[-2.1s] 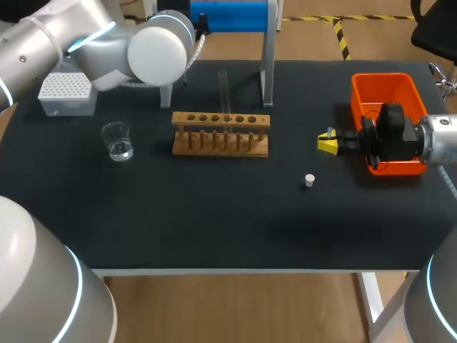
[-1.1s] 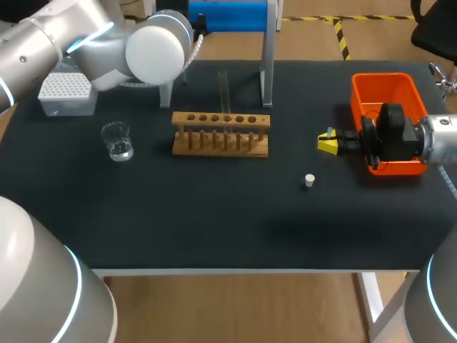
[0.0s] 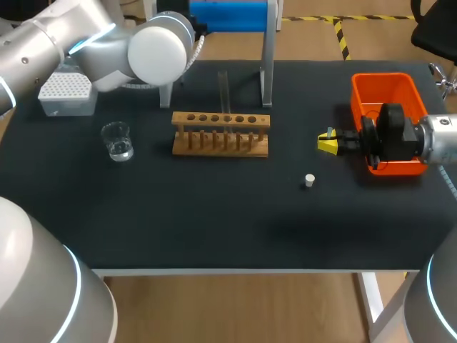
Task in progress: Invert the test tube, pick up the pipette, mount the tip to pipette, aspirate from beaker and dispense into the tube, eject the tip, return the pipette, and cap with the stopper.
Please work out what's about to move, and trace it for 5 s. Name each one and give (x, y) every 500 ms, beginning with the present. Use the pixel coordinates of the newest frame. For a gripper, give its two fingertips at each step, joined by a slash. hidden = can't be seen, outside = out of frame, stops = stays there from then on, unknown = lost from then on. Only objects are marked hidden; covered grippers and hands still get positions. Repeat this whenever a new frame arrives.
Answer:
white and blue pipette: (179, 29) (179, 23) (179, 17) (181, 10) (173, 7) (165, 9) (174, 12) (190, 15) (207, 17) (214, 18) (221, 20)
robot's left gripper: (174, 18)/(189, 18) (176, 18)/(185, 18) (173, 2)/(182, 2) outside outside outside outside outside outside outside/(225, 1) outside/(233, 3)

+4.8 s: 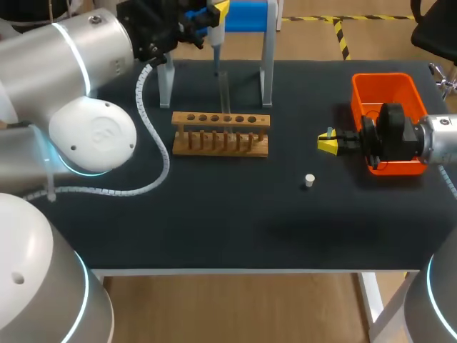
white and blue pipette: (216, 19) (230, 22) (235, 25) (233, 26) (229, 27) (208, 33) (209, 42) (214, 45) (204, 44) (199, 46) (202, 48)
robot's left gripper: outside/(227, 2) outside/(242, 2) outside/(248, 6) (241, 2)/(242, 9) (242, 2)/(238, 9) (220, 13)/(213, 19) (219, 20)/(214, 26) (223, 21)/(219, 28) (214, 20)/(211, 27) (207, 25)/(206, 33) (210, 22)/(209, 31)

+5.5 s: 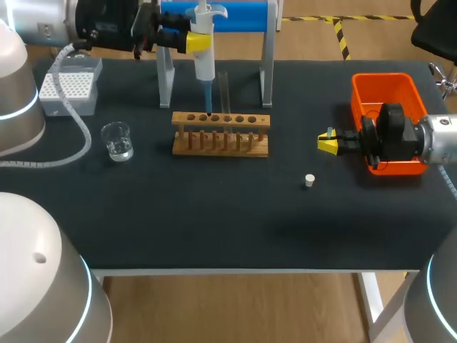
translucent blue pipette tip: (328, 138) (328, 138) (291, 135) (274, 136) (257, 137) (244, 137) (230, 135) (217, 131) (211, 128) stops
robot's right gripper: (316, 144)/(315, 142) (315, 144)/(315, 142) (281, 141)/(281, 139) (247, 140)/(247, 138) (239, 143)/(240, 141) (234, 143)/(234, 141) (217, 138)/(218, 136) (204, 136)/(204, 134) (197, 132)/(198, 130) (194, 131)/(195, 129) (195, 128)/(195, 126)

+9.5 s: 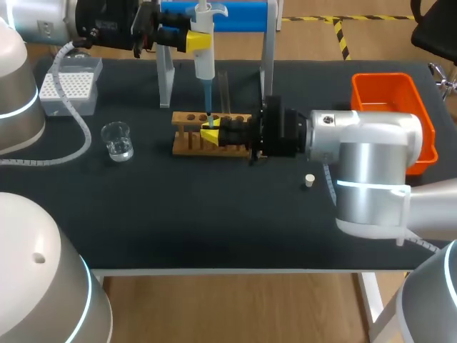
robot's right gripper: (198, 132)/(199, 130) (197, 129)/(197, 127) (196, 127)/(196, 125) (196, 129)/(197, 126) (195, 126)/(196, 124) (196, 125)/(197, 123) (197, 124)/(197, 122) (195, 120)/(195, 117) (196, 136)/(201, 115) (211, 158)/(217, 129) (212, 158)/(218, 129)

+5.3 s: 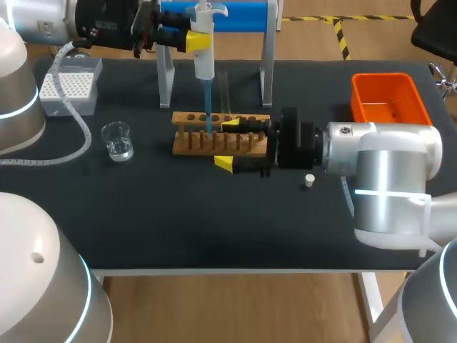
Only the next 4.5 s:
white and blue pipette: (204, 51) (203, 50) (160, 46) (116, 45) (93, 45) stops
translucent blue pipette tip: (208, 124) (206, 122) (168, 118) (130, 114) (111, 110) stops
robot's left gripper: (213, 28)/(212, 37) (213, 29)/(212, 38) (172, 23)/(170, 31) (115, 28)/(112, 36) (99, 28)/(97, 35) stops
robot's right gripper: (212, 158)/(218, 129) (212, 158)/(218, 129) (212, 158)/(218, 129) (212, 158)/(218, 129) (212, 158)/(218, 129) (212, 158)/(218, 129) (212, 158)/(218, 129) (201, 162)/(209, 132) (171, 168)/(182, 139) (149, 174)/(161, 145)

